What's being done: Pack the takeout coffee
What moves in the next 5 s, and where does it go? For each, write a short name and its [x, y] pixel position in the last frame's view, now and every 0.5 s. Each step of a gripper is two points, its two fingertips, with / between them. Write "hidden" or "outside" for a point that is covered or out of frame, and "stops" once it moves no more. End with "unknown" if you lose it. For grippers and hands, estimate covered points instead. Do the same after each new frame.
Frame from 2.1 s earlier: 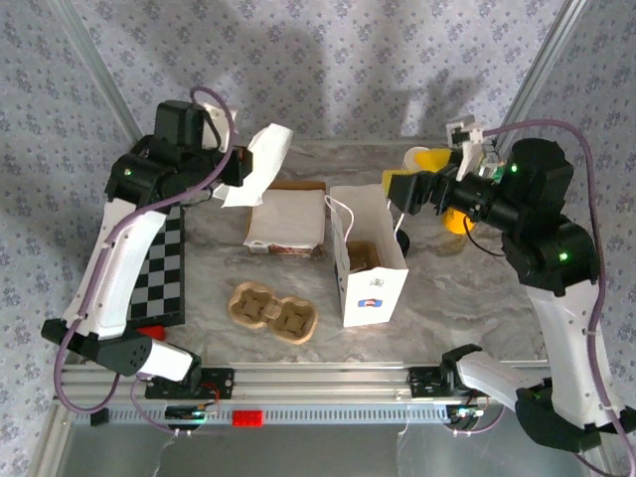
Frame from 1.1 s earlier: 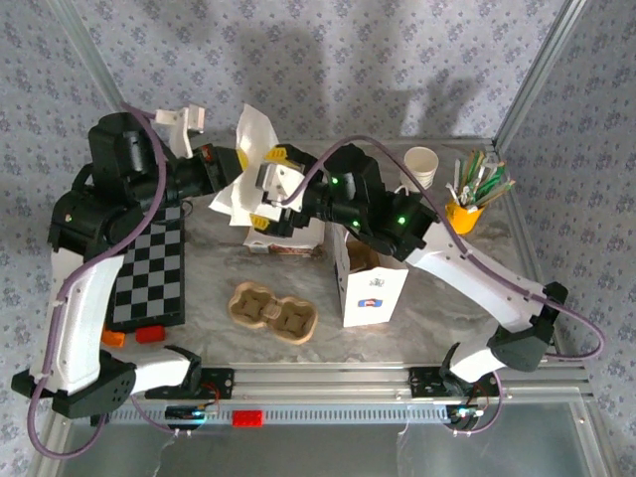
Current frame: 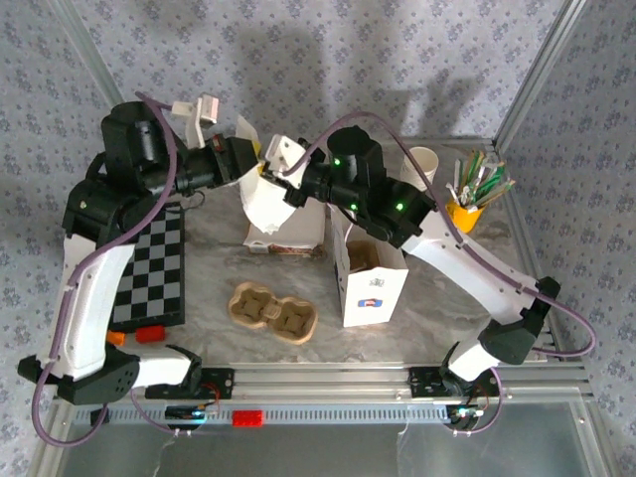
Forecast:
white paper napkin: [262, 181] [303, 157] [336, 164] [370, 171] [388, 185] [392, 189] [389, 192] [387, 194] [375, 203] [366, 205] [363, 202]
robot's left gripper: [258, 152]/[260, 151] [221, 164]/[237, 161] [247, 197]/[264, 193] [299, 204]/[326, 195] [309, 199]/[336, 188] [317, 204]/[338, 197] [321, 203]/[328, 201] [329, 202]/[330, 202] [331, 201]/[333, 200] stops
robot's right gripper: [259, 164]/[260, 163] [316, 132]/[317, 131] [388, 129]/[388, 128] [397, 143]/[397, 143] [410, 159]/[410, 159] [416, 163]/[416, 163] [411, 168]/[412, 168] [415, 167]/[416, 167] [385, 176]/[386, 176] [374, 174]/[374, 174] [377, 177]/[377, 177]

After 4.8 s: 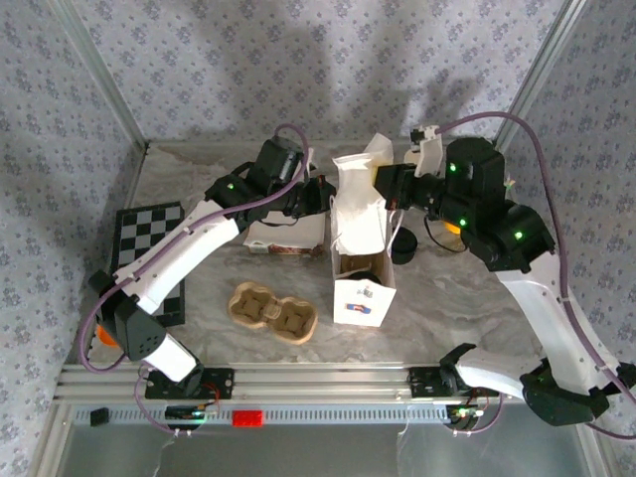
white paper napkin: [362, 199] [364, 207] [365, 217] [369, 214] [369, 224] [369, 233] [369, 241] stops
robot's left gripper: [334, 200]/[335, 199] [333, 200]/[336, 199] [331, 199]/[337, 198] [333, 197]/[342, 195] [331, 197]/[342, 195] [319, 195]/[333, 192] [259, 208]/[277, 203] [277, 222]/[296, 218] [309, 239]/[333, 241] [324, 236]/[336, 237] [329, 235]/[337, 235]
robot's right gripper: [374, 171]/[375, 171] [380, 179]/[380, 179] [370, 196]/[373, 195] [366, 196]/[383, 186] [373, 199]/[393, 190] [370, 197]/[385, 192] [393, 187]/[414, 182] [372, 186]/[382, 184] [369, 187]/[370, 187] [374, 196]/[374, 196] [370, 213]/[370, 212]

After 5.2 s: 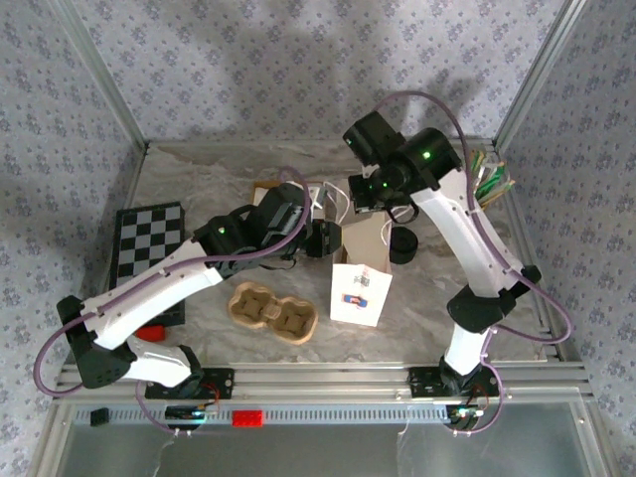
white paper napkin: [287, 219] [287, 219] [287, 219] [287, 219] [288, 218] [290, 216] [291, 212] [273, 189] [260, 184] [258, 199] [265, 203]
robot's left gripper: [328, 234]/[338, 235] [319, 232]/[341, 234] [242, 227]/[267, 220] [264, 255]/[281, 232] [270, 255]/[278, 238] [274, 244]/[277, 238] [277, 233]/[277, 233] [262, 175]/[262, 175] [248, 162]/[248, 161] [251, 180]/[251, 180] [266, 183]/[266, 183]
robot's right gripper: [364, 203]/[368, 203] [364, 193]/[373, 192] [376, 171]/[392, 173] [410, 174]/[425, 181] [423, 167]/[436, 175] [423, 165]/[435, 173] [422, 164]/[435, 172] [395, 156]/[413, 156] [331, 183]/[352, 153] [278, 217]/[291, 167] [262, 211]/[274, 160]

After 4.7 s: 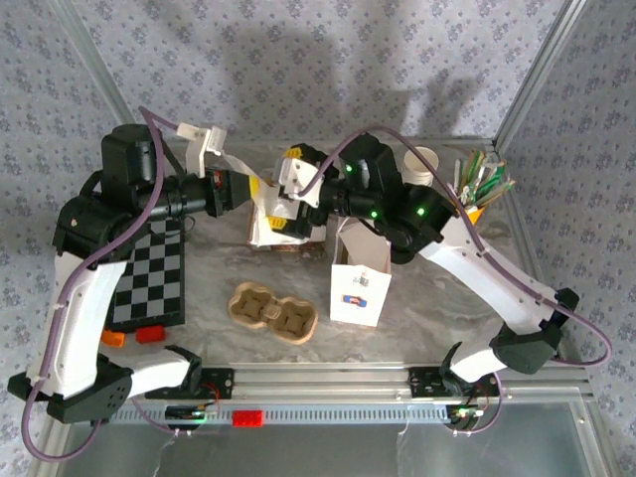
white paper napkin: [268, 204] [264, 202] [270, 199] [319, 171] [356, 172] [393, 176] [401, 180] [374, 170] [369, 169] [367, 186] [364, 202]
robot's left gripper: [255, 183]/[255, 183] [269, 183]/[269, 183] [262, 170]/[264, 170] [242, 189]/[256, 191] [314, 226]/[341, 233] [325, 222]/[348, 230] [330, 220]/[337, 221] [332, 217]/[333, 217] stops
robot's right gripper: [270, 215]/[282, 165] [260, 205]/[271, 163] [264, 181]/[265, 180] [324, 153]/[325, 152] [377, 154]/[378, 153] [412, 157]/[413, 156] [435, 166]/[435, 166] [373, 148]/[374, 147] [369, 154]/[370, 154] [352, 194]/[367, 190] [362, 182]/[373, 179]

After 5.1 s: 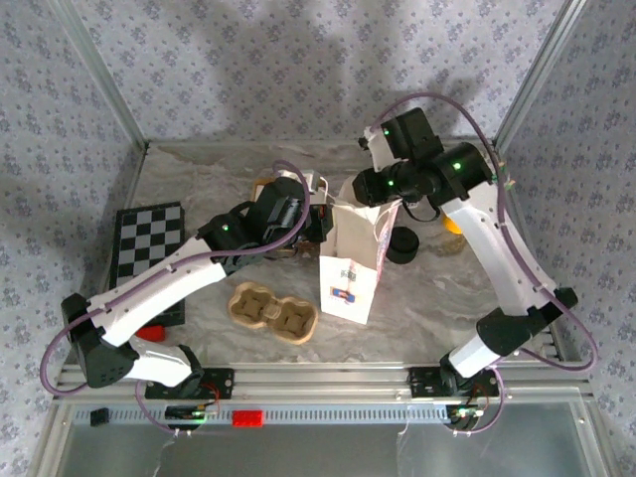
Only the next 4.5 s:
white paper napkin: [364, 207] [361, 221] stops
checkered chessboard: [147, 267] [147, 267] [147, 267] [147, 267] [147, 267] [147, 267] [147, 267] [147, 265] [147, 253] [147, 253]
robot's left gripper: [329, 215]/[329, 215] [328, 214]/[328, 214] [328, 214]/[328, 214] [326, 214]/[329, 214] [324, 214]/[330, 213] [318, 214]/[336, 213] [259, 209]/[297, 212] [140, 270]/[177, 253] [169, 237]/[203, 230] [176, 233]/[209, 228]
robot's right gripper: [358, 191]/[365, 189] [360, 221]/[362, 220] [352, 197]/[369, 190] [351, 217]/[354, 215] [349, 220]/[356, 215] [351, 189]/[374, 177] [449, 183]/[491, 195] [447, 262]/[482, 274] [426, 231]/[460, 235] [427, 226]/[460, 229]

